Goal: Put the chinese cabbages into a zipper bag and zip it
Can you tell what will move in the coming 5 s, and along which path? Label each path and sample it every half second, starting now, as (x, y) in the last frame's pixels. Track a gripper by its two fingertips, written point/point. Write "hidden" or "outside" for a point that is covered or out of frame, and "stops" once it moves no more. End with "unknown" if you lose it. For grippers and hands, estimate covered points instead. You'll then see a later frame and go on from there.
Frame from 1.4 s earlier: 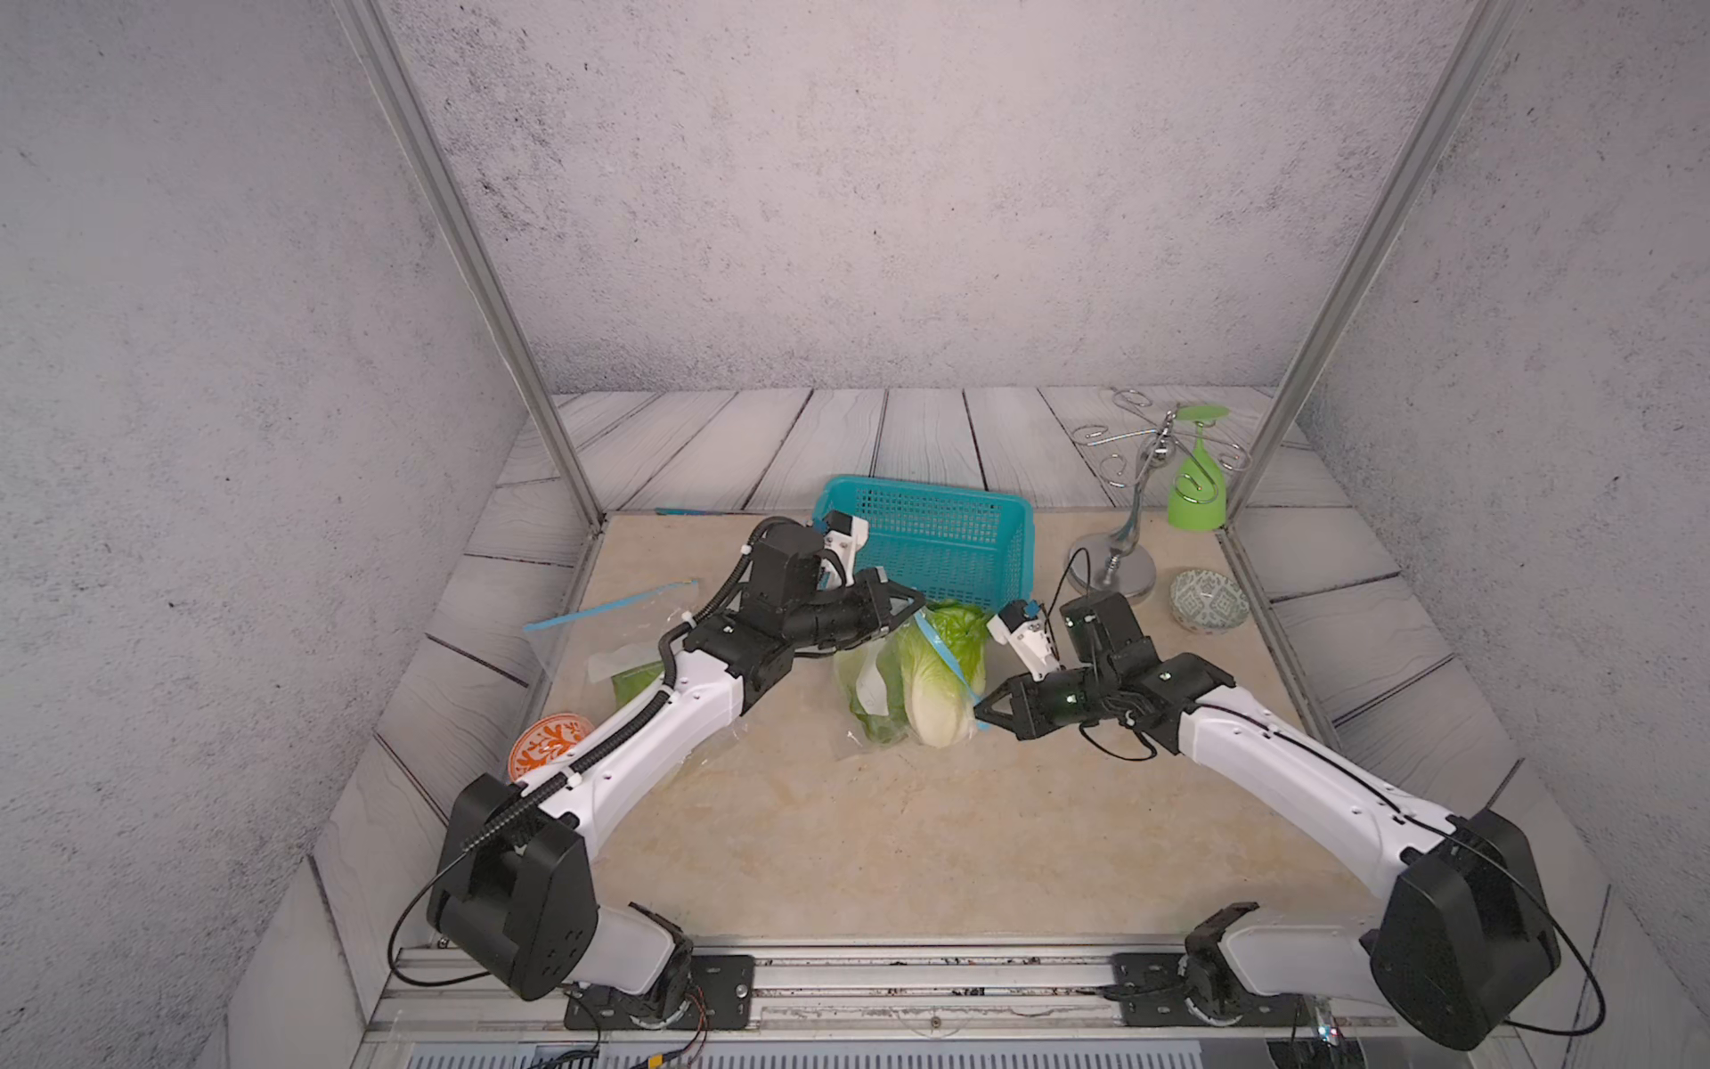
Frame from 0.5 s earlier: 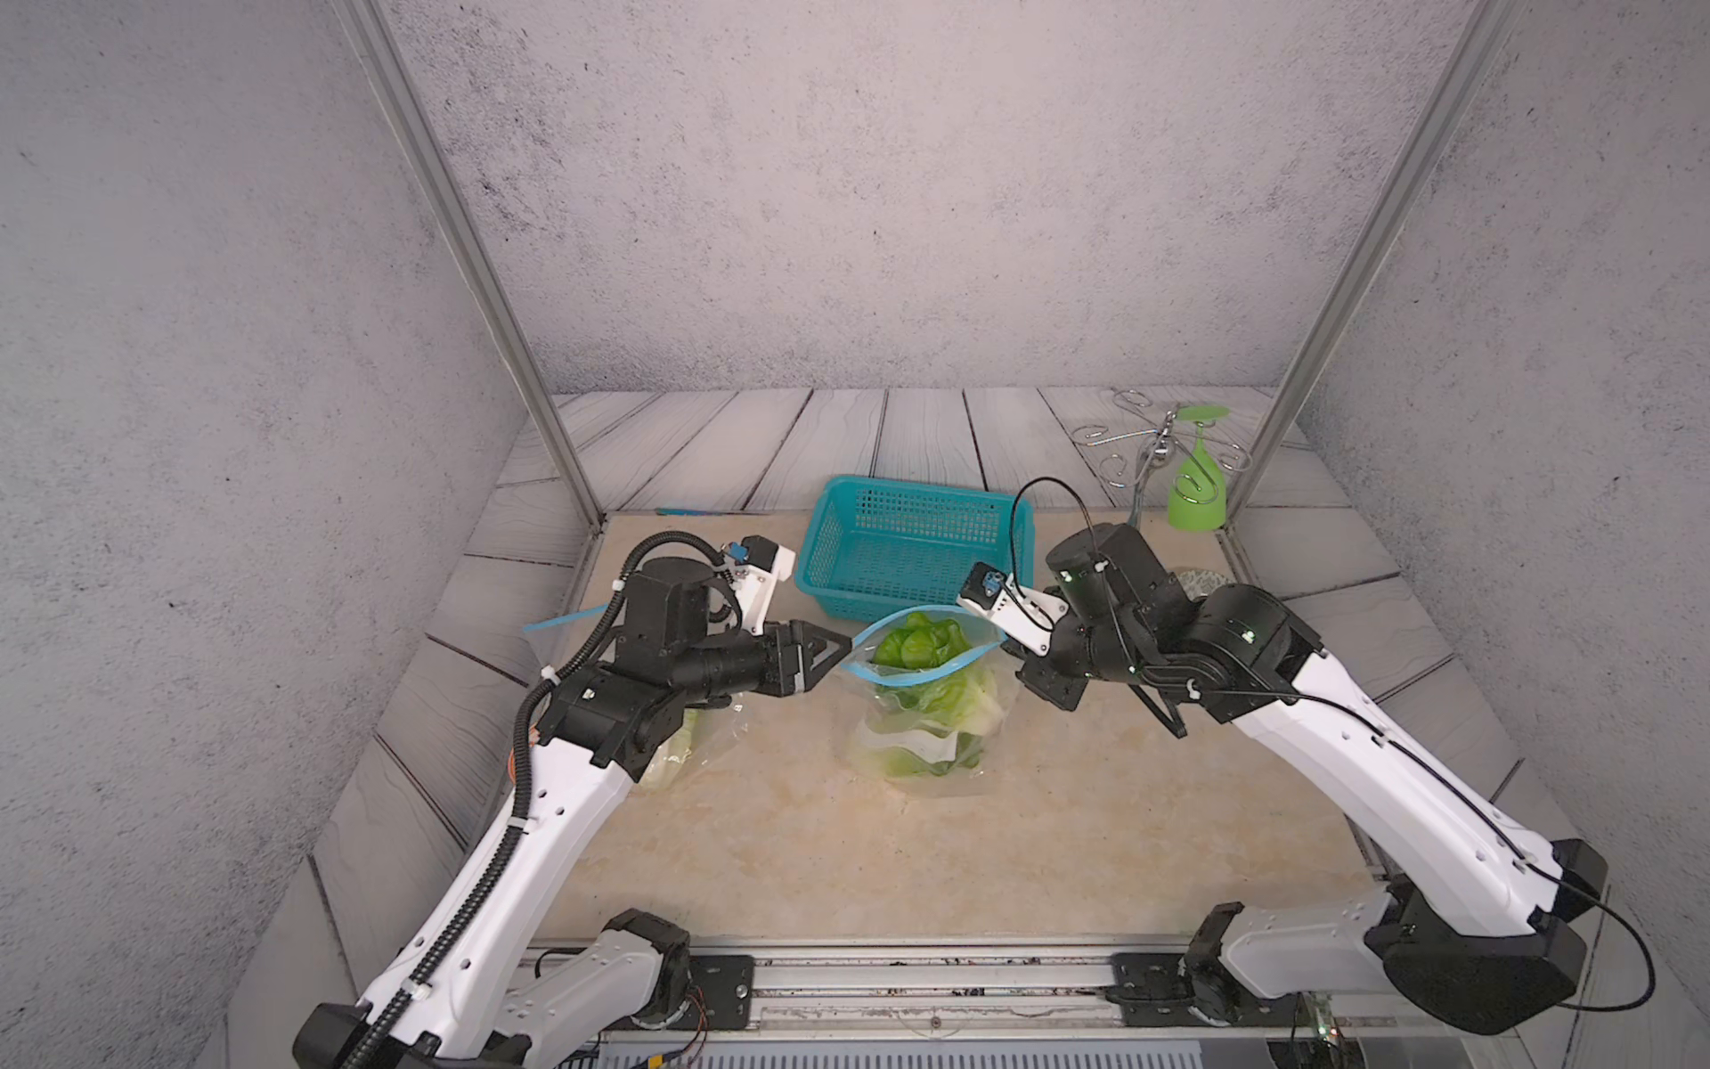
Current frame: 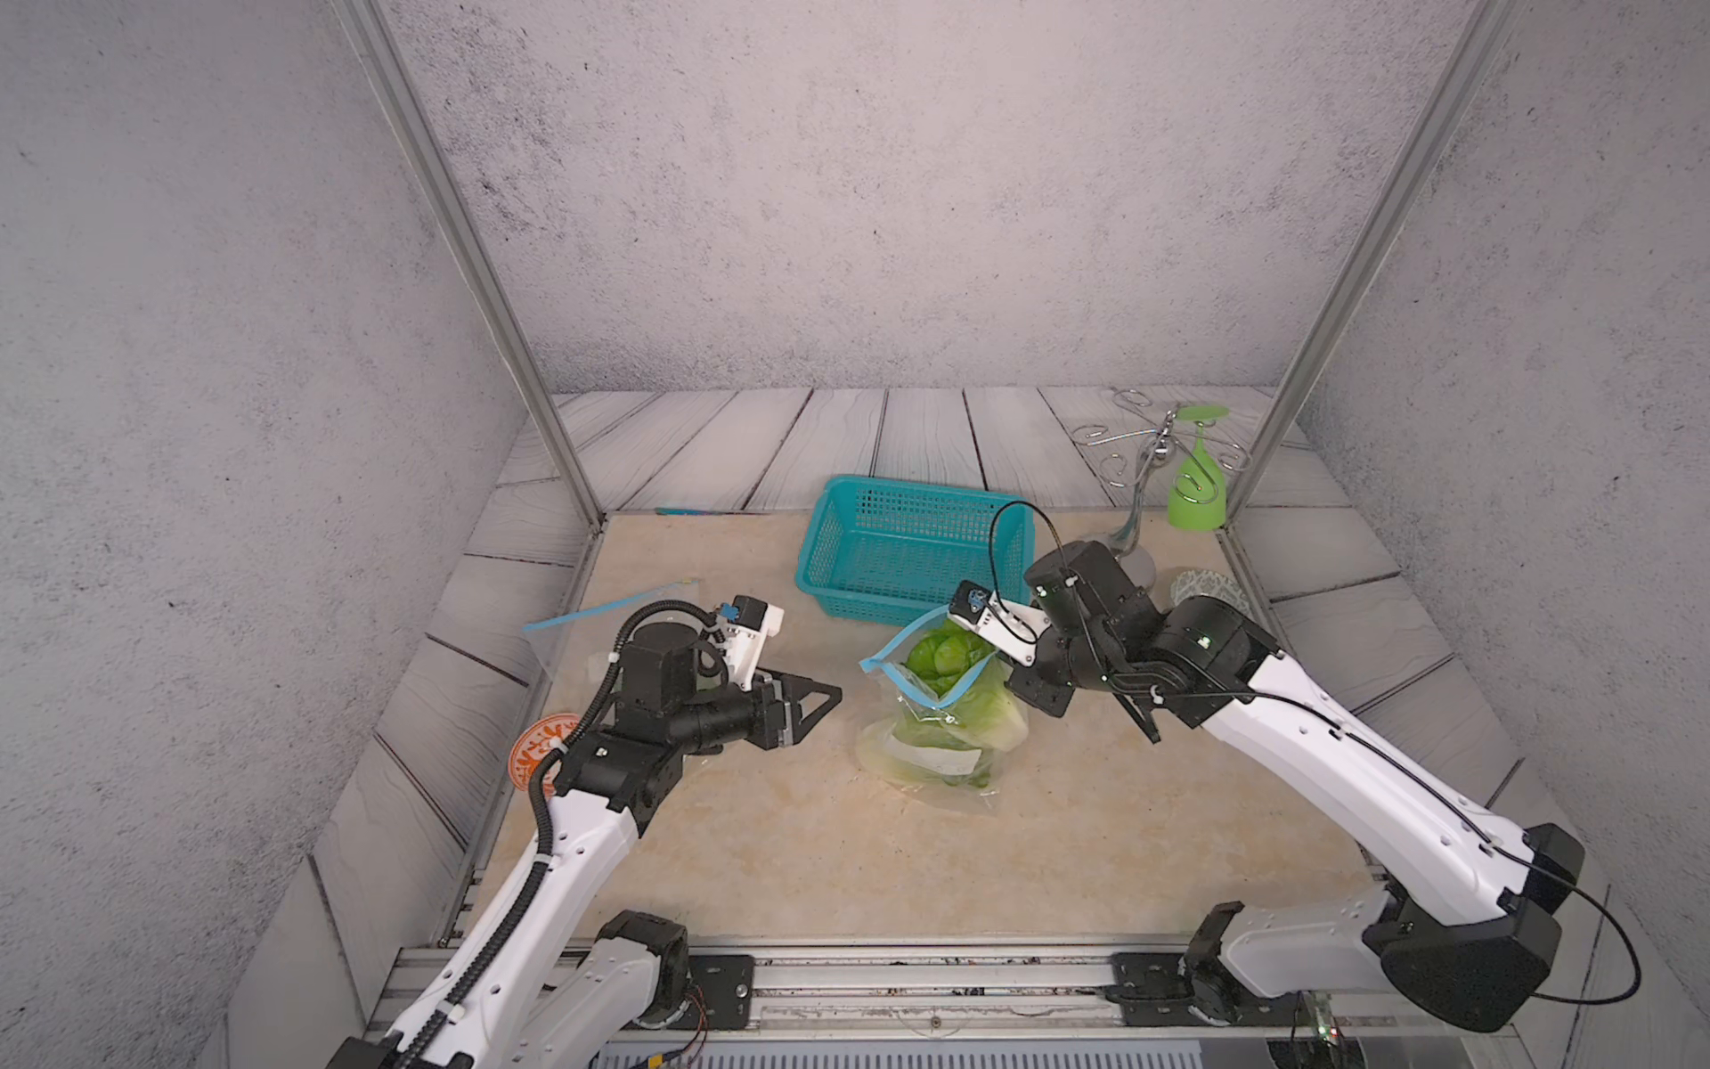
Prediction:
clear zipper bag with blue zip: (943, 714) (937, 704) (930, 694) (931, 690) (944, 699) (924, 695) (919, 692) (924, 695) (921, 682) (919, 652) (967, 655)
pale chinese cabbage: (967, 687) (953, 683) (939, 679) (935, 678) (948, 708) (919, 767) (916, 770) (919, 772) (918, 733) (924, 641) (988, 640)
leafy green chinese cabbage: (935, 756) (922, 746) (908, 735) (912, 733) (945, 734) (916, 692) (911, 690) (914, 692) (915, 690) (924, 686) (990, 702)
robot's left gripper: (812, 684)/(839, 692) (852, 664)/(869, 675) (885, 673)/(887, 675) (853, 635)/(854, 635) (850, 663)/(850, 663) (848, 661)/(849, 662) (854, 661)/(855, 661) (867, 664)/(867, 664) (863, 660)/(863, 660) (813, 635)/(814, 635) (791, 595)/(827, 617)
robot's right gripper: (1003, 655)/(1005, 649) (1010, 649)/(1013, 643) (1011, 645)/(1015, 640) (1053, 620)/(1057, 615) (1050, 637)/(1054, 633) (1069, 635)/(1108, 612) (1019, 631)/(1050, 614) (979, 610)/(992, 588) (974, 600)/(974, 599) (1016, 578)/(1017, 578) (1031, 600)/(1032, 600)

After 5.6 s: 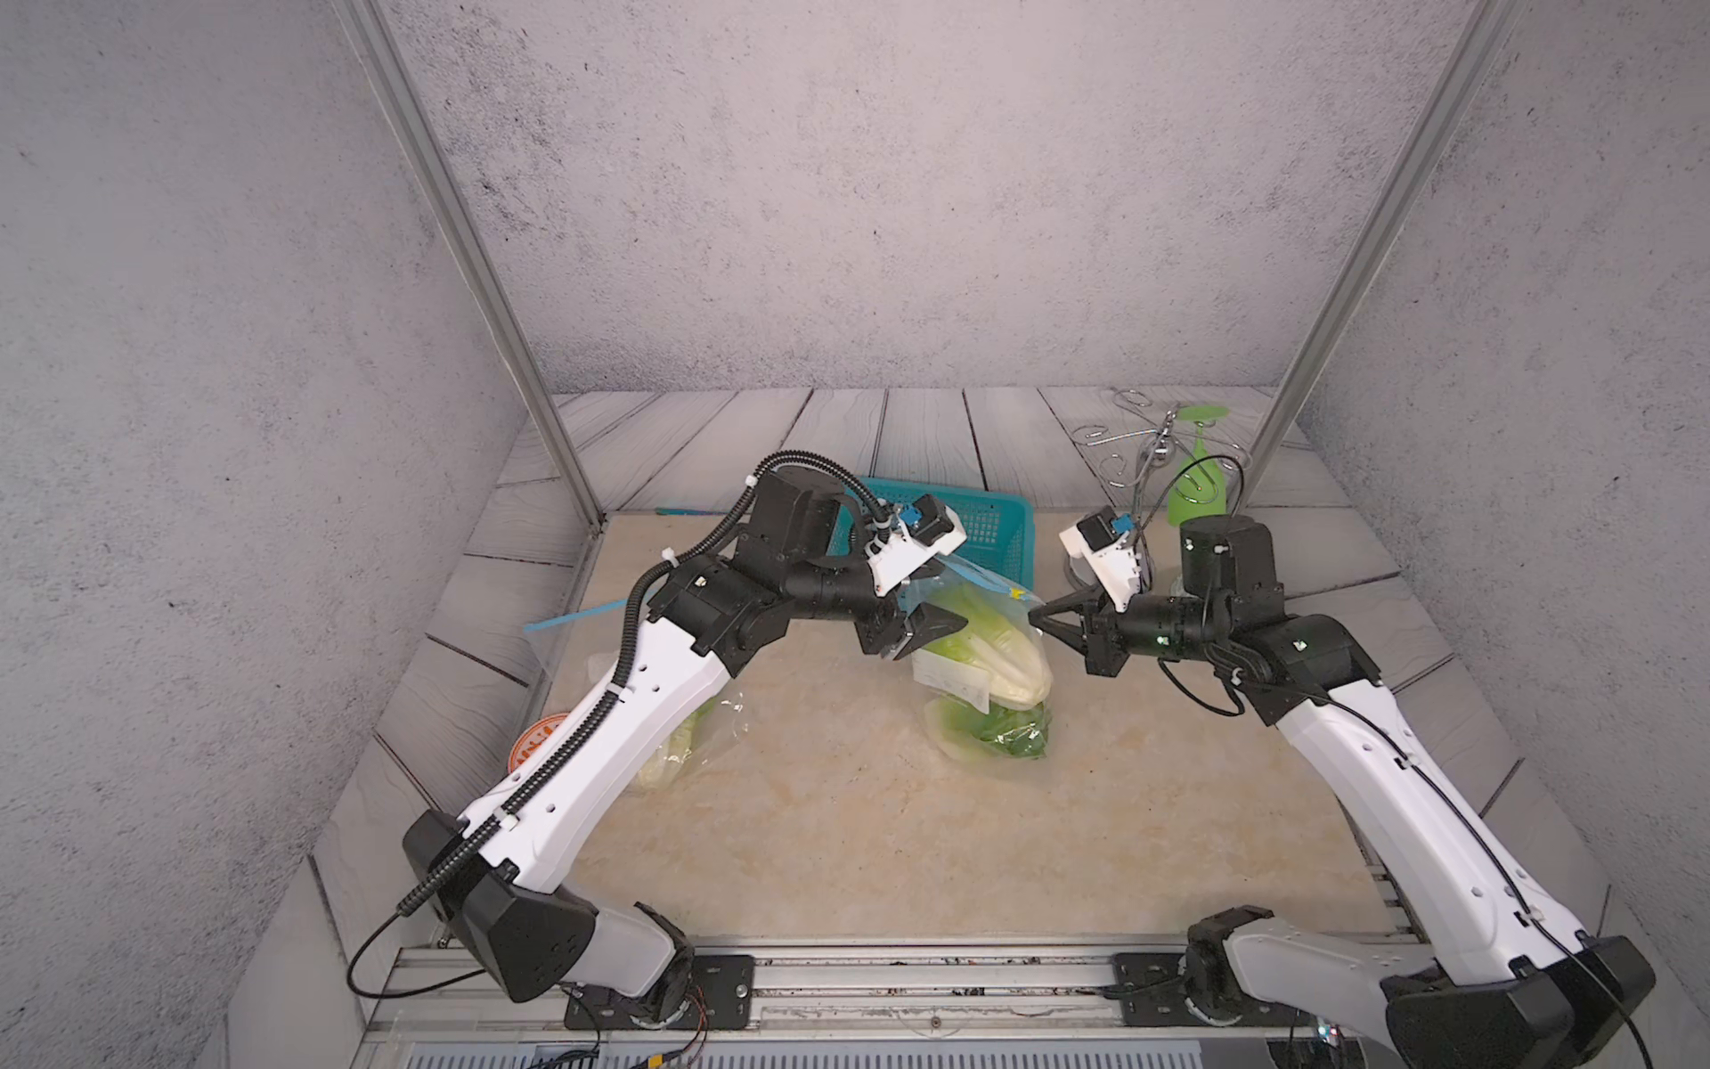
clear zipper bag with blue zip: (975, 663) (991, 680) (991, 688) (992, 691) (994, 695) (981, 695) (970, 695) (965, 702) (958, 709) stops
pale chinese cabbage: (986, 652) (997, 665) (996, 676) (994, 680) (994, 684) (971, 694) (959, 695) (954, 700) (947, 707) (954, 722) (954, 722)
leafy green chinese cabbage: (994, 714) (1011, 732) (1007, 742) (1007, 747) (1007, 751) (1015, 741) (1009, 731) (1002, 739) stops
robot's left gripper: (942, 571)/(963, 622) (979, 577)/(988, 632) (1000, 568)/(1005, 623) (1023, 606)/(1021, 640) (1015, 619)/(1014, 624) (994, 625)/(994, 631) (978, 637)/(978, 642) (933, 624)/(938, 660) (952, 631)/(954, 648) (951, 656)/(951, 657) (950, 659)/(950, 660)
robot's right gripper: (1030, 617)/(1031, 617) (1021, 624)/(1022, 623) (1020, 636)/(1021, 635) (1021, 640)/(1022, 640) (1029, 648)/(1029, 648) (1012, 654)/(1023, 632) (975, 635)/(980, 624) (968, 641)/(968, 641) (966, 654)/(966, 653) (982, 654)/(987, 633) (980, 649)/(982, 642)

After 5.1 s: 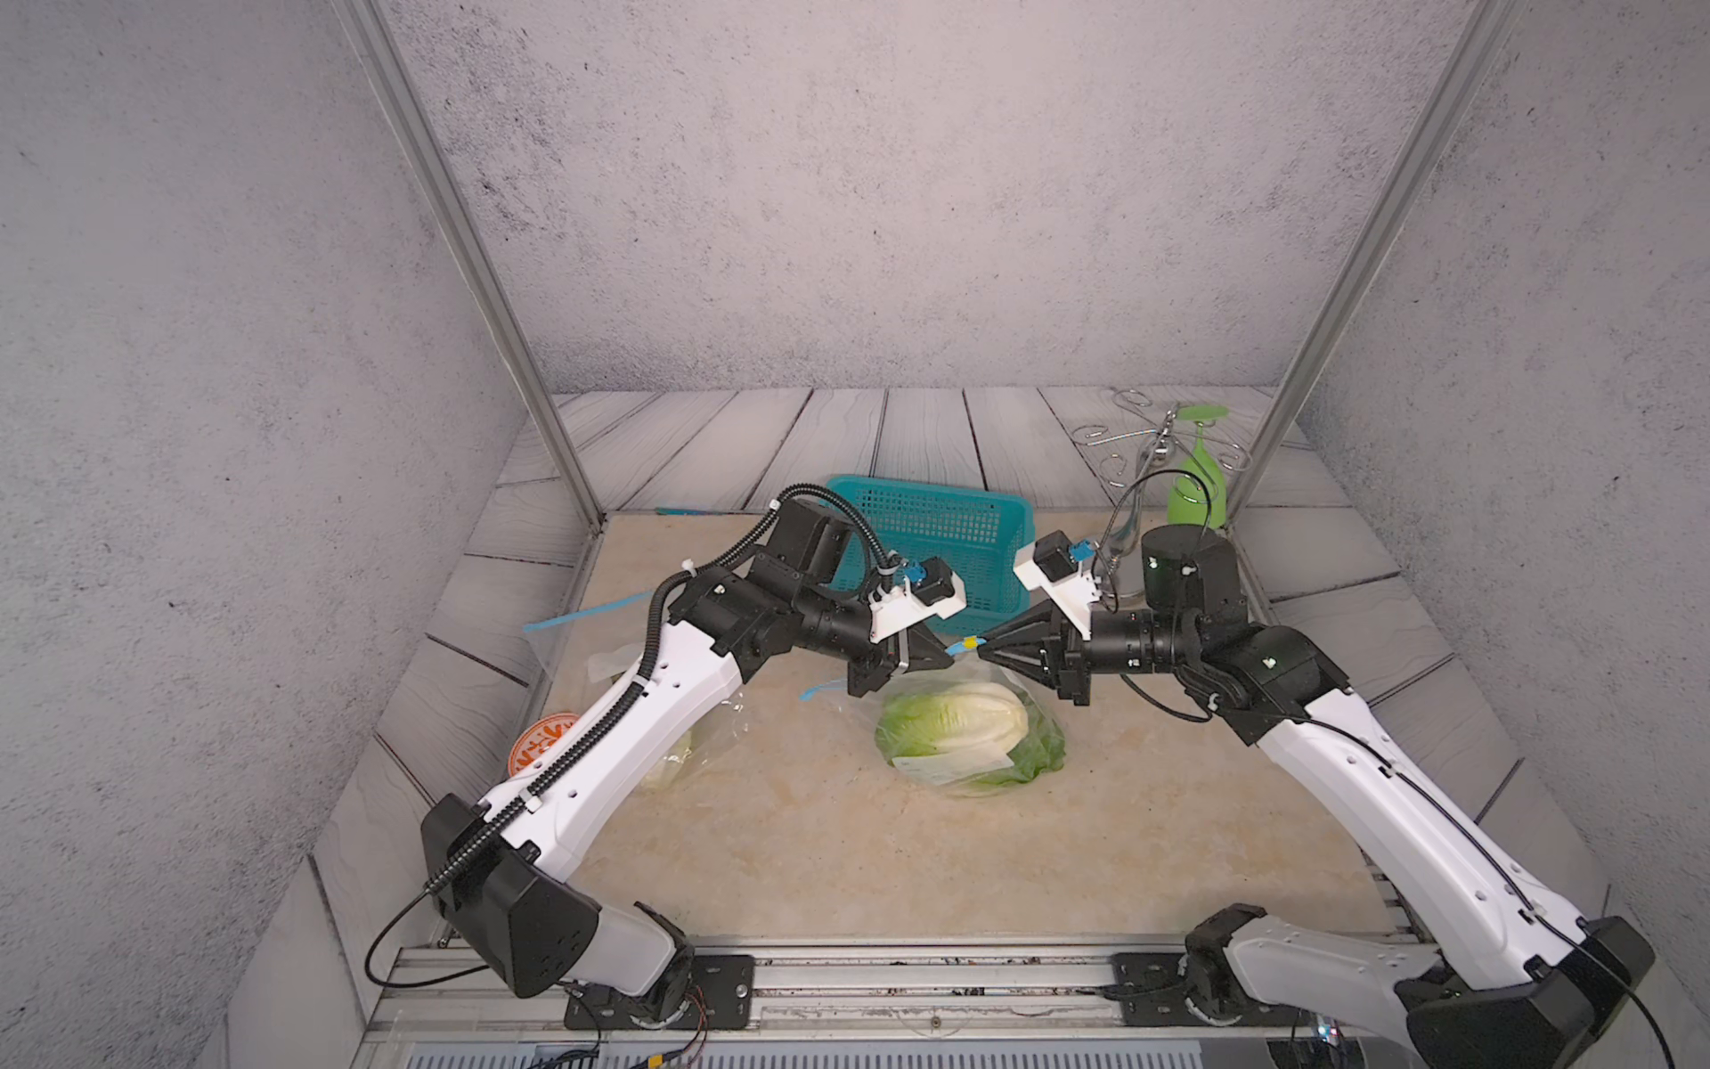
clear zipper bag with blue zip: (951, 722) (951, 722) (951, 722) (951, 722) (952, 723) (954, 722) (967, 710) (991, 704) (1000, 700) (957, 699) (885, 709)
pale chinese cabbage: (954, 722) (954, 722) (954, 722) (953, 722) (951, 723) (952, 723) (962, 716) (985, 714) (1001, 710) (985, 708) (952, 709)
leafy green chinese cabbage: (1002, 748) (1002, 748) (1002, 748) (1002, 748) (1003, 750) (1004, 749) (1010, 742) (1031, 737) (1046, 731) (980, 724) (869, 718)
robot's left gripper: (950, 660)/(950, 661) (949, 662)/(949, 663) (960, 638)/(962, 660) (970, 645)/(971, 654) (966, 650)/(967, 655) (948, 658)/(949, 664) (909, 672)/(911, 677) (859, 712)/(862, 717) (862, 730)/(864, 735) (837, 735)/(840, 737) (733, 739)/(778, 731)
robot's right gripper: (980, 650)/(982, 640) (978, 646)/(978, 645) (977, 648)/(978, 647) (974, 651)/(974, 650) (971, 650)/(971, 650) (967, 647)/(968, 646) (992, 617)/(992, 616) (1020, 601)/(1020, 601) (1038, 596)/(1038, 596) (953, 558)/(958, 558) (1005, 576)/(1045, 571)

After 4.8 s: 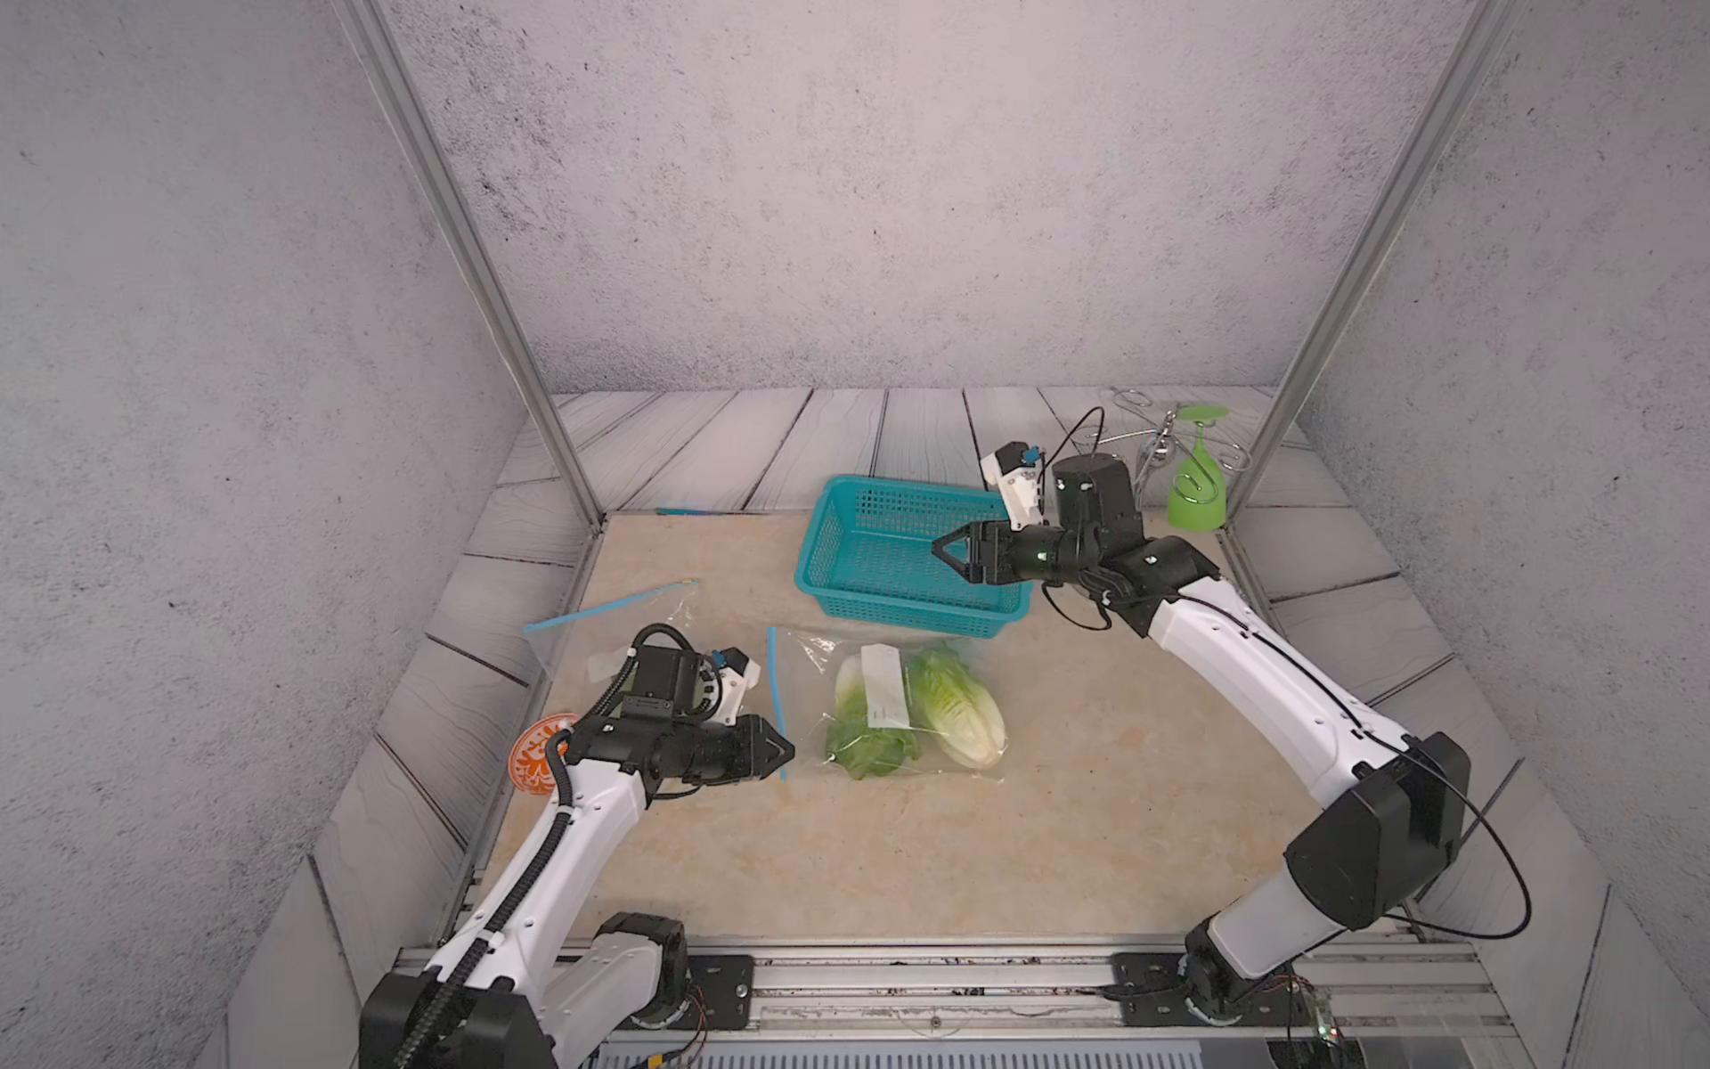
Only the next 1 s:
robot's left gripper: (780, 755)/(793, 752) (647, 666)/(722, 657) (624, 695)/(691, 682)
robot's right gripper: (936, 546)/(968, 543) (1119, 634)/(1186, 633) (1129, 662)/(1200, 668)

